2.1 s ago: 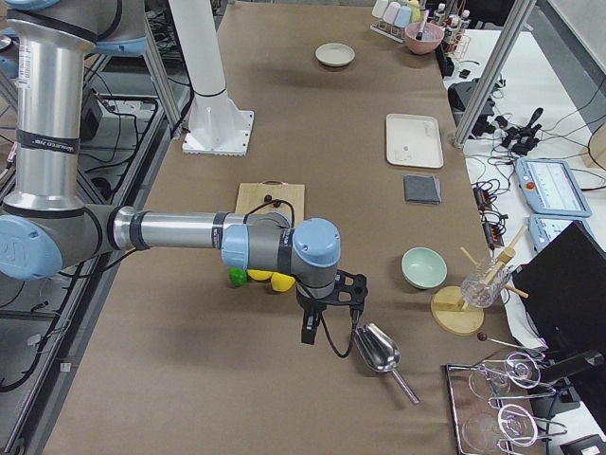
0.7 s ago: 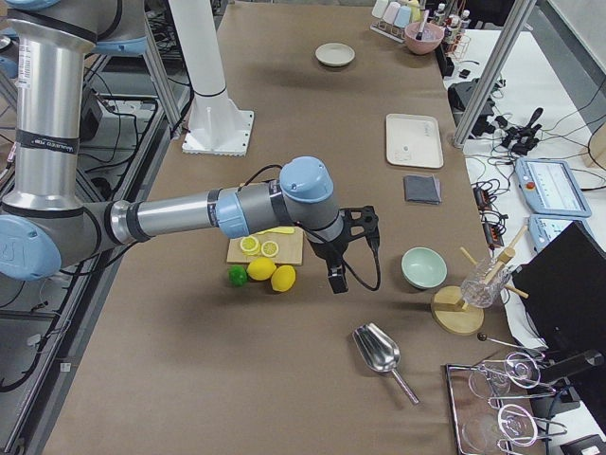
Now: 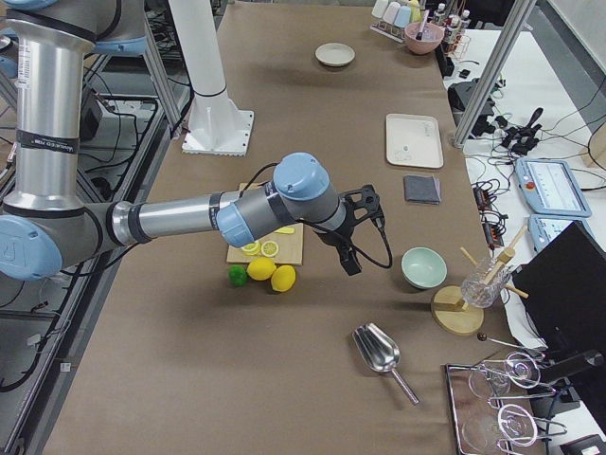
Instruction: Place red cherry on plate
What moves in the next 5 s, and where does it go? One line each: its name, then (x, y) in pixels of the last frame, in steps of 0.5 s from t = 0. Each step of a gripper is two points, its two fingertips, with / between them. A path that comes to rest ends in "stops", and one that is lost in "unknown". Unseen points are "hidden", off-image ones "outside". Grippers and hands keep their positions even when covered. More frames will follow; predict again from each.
cream round plate: (335, 54) (335, 54) (335, 54) (335, 54) (335, 54) (334, 54) (335, 54) (340, 64) (342, 88) (343, 110) (340, 118)
robot's left gripper: outside outside (342, 8)/(340, 14) (340, 35)/(338, 39) (336, 46)/(335, 49) (334, 48)/(334, 49) (334, 48)/(334, 49) (340, 50)/(340, 50) (343, 71)/(343, 72) (337, 100)/(337, 100) (331, 112)/(331, 113)
robot's right gripper: (348, 236)/(358, 269) (344, 231)/(351, 262) (344, 213)/(348, 240) (343, 206)/(346, 232) (343, 206)/(346, 232) (343, 206)/(346, 232) (343, 206)/(346, 232) (343, 206)/(346, 232) (344, 204)/(345, 230) (337, 204)/(337, 229) (320, 200)/(320, 221)

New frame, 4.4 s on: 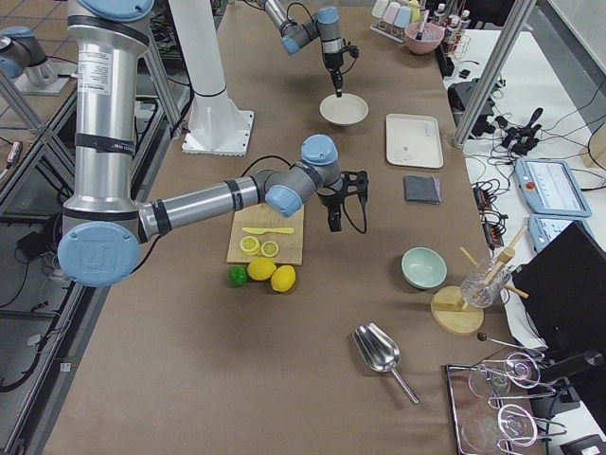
cream round plate: (344, 109) (341, 117) (338, 124) (335, 131) stops
dark red cherry: hidden hidden hidden (268, 199) (268, 199) (268, 199) (268, 199) (268, 199) (280, 177) (294, 151) (309, 125)
dark red cherry: hidden hidden hidden (276, 203) (276, 203) (276, 203) (276, 203) (276, 203) (288, 180) (302, 153) (316, 126)
robot's left gripper: (338, 97)/(338, 97) (331, 111)/(332, 111) (333, 102)/(335, 105) (345, 50)/(348, 57) (352, 13)/(350, 20) (351, 10)/(349, 17) (351, 8)/(349, 16) (350, 8)/(348, 15) (350, 7)/(348, 15) (350, 3)/(348, 11) outside
robot's right gripper: (339, 204)/(339, 229) (322, 200)/(322, 222) (312, 199)/(311, 220) (297, 193)/(295, 212) (281, 186)/(279, 205) (277, 194)/(276, 209) (278, 197)/(277, 210) (278, 201)/(278, 206) (284, 184)/(284, 190) (300, 146)/(300, 151) (317, 126)/(316, 130)

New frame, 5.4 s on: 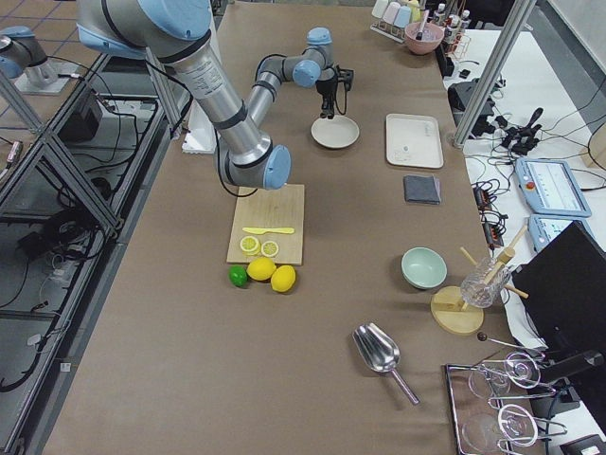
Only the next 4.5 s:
dark red cherry: (323, 116) (332, 119) hidden hidden hidden hidden hidden (328, 130) stops
dark red cherry: (330, 116) (340, 119) hidden hidden hidden hidden hidden (337, 131) stops
robot's right gripper: (332, 115)/(331, 120) (340, 121)/(339, 125) (342, 111)/(340, 124) (357, 134)/(361, 150) (359, 193)/(371, 216) (316, 276)/(324, 307) (302, 307)/(306, 341) stops

